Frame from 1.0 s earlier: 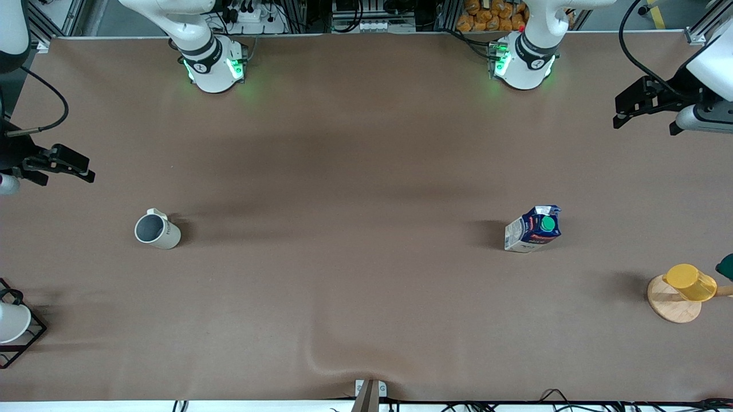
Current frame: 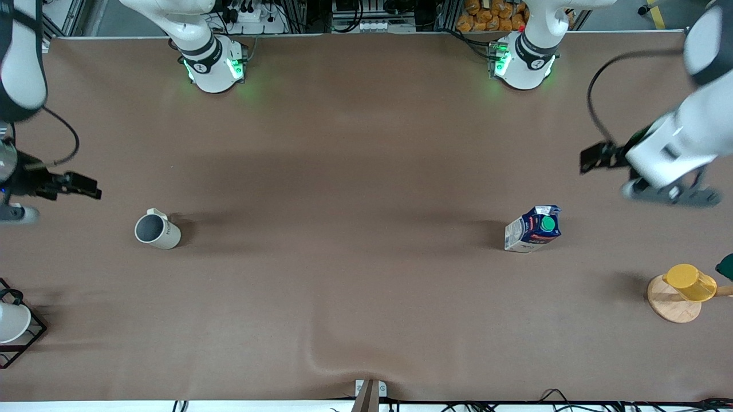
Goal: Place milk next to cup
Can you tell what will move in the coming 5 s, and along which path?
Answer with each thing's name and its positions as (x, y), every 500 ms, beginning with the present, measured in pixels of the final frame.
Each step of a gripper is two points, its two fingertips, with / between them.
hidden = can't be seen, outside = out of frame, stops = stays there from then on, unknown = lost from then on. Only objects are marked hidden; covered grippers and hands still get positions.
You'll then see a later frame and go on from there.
grey mug: (157, 229) (157, 229) (157, 229) (157, 229) (181, 226) (246, 217) (316, 209) (377, 215) (392, 220) stops
blue and white milk carton: (533, 229) (533, 229) (533, 229) (533, 229) (533, 229) (536, 233) (541, 237) (547, 237) (541, 234) (508, 219) (445, 181)
robot's left gripper: (582, 172)/(627, 177) (549, 205)/(588, 209) (534, 209)/(570, 212) (528, 216)/(563, 219) (523, 224)/(552, 226) (529, 226)/(542, 227) (547, 229)/(559, 230) (553, 228)/(565, 229) (551, 228)/(563, 228) (527, 217)/(539, 217) (446, 169)/(458, 169)
robot's right gripper: (59, 198)/(99, 197) (82, 232)/(117, 229) (113, 239)/(143, 236) (135, 238)/(151, 236) (159, 226)/(160, 226) (225, 211)/(226, 211) (303, 199)/(304, 200) (369, 204)/(370, 205) (377, 206)/(384, 212) (320, 199)/(347, 219) (206, 209)/(240, 225)

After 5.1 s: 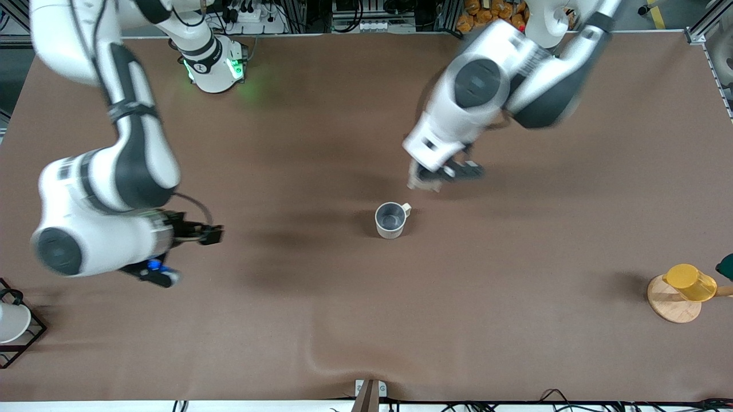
blue and white milk carton: (427, 169) (386, 147) (385, 170) (388, 179) (389, 182) stops
robot's left gripper: (426, 154)/(438, 154) (374, 128)/(386, 127) (375, 156)/(386, 155) (380, 167)/(391, 165) (384, 177)/(395, 176) (383, 180)/(394, 179) (382, 183)/(392, 182) (372, 178)/(405, 174) (433, 178)/(475, 171) (479, 178)/(523, 173) (565, 160)/(613, 161)
robot's right gripper: (186, 215)/(220, 228) (146, 234)/(181, 235) (115, 233)/(151, 230) (85, 185)/(124, 182) (70, 177)/(111, 177) (47, 192)/(93, 193) (48, 188)/(94, 189) stops

